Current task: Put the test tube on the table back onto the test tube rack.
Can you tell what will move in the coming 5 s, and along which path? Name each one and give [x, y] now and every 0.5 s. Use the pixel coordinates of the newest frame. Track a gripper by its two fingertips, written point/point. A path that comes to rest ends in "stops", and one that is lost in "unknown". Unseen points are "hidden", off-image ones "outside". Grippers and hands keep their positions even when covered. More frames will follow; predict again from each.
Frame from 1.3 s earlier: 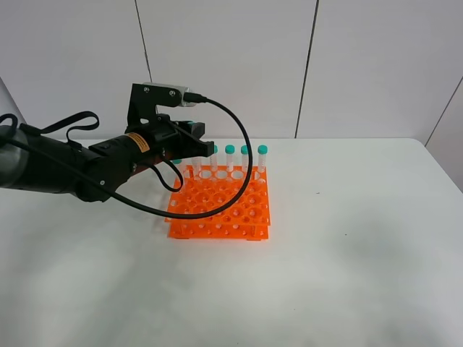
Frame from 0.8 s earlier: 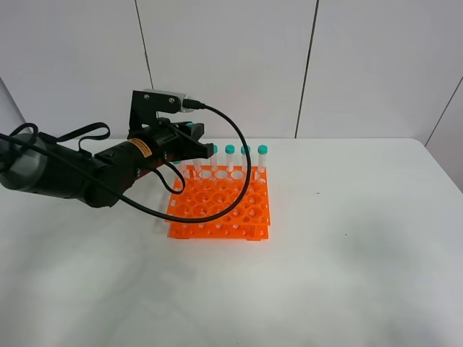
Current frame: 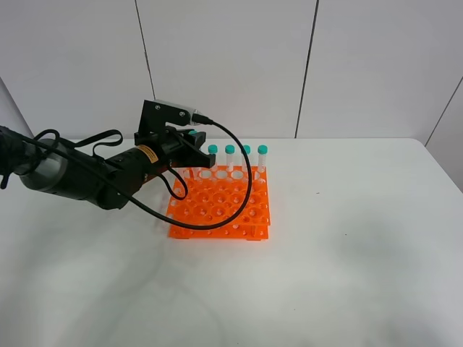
clear test tube with teal cap: [196, 160] [196, 163] [196, 168] [196, 170] [197, 170] [197, 171] [197, 177] [198, 181] stops
black robot gripper: [210, 159]/[203, 140] [209, 160]/[203, 142] [210, 165]/[203, 148] [210, 166]/[203, 149] [210, 166]/[203, 150] [211, 166]/[203, 150] [212, 167]/[205, 150] [212, 162]/[206, 144] [187, 141]/[179, 127] [142, 130]/[131, 118] [101, 137]/[84, 125]

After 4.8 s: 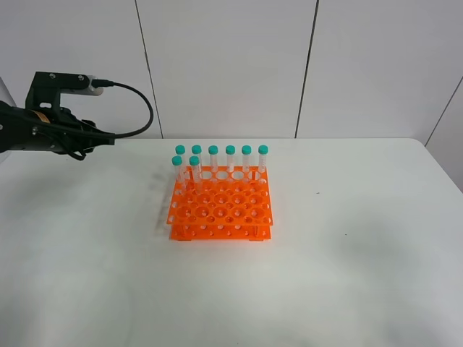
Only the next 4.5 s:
black robot gripper: [112, 140]/[95, 127] [77, 133]/[64, 121] outside outside outside outside outside outside outside outside

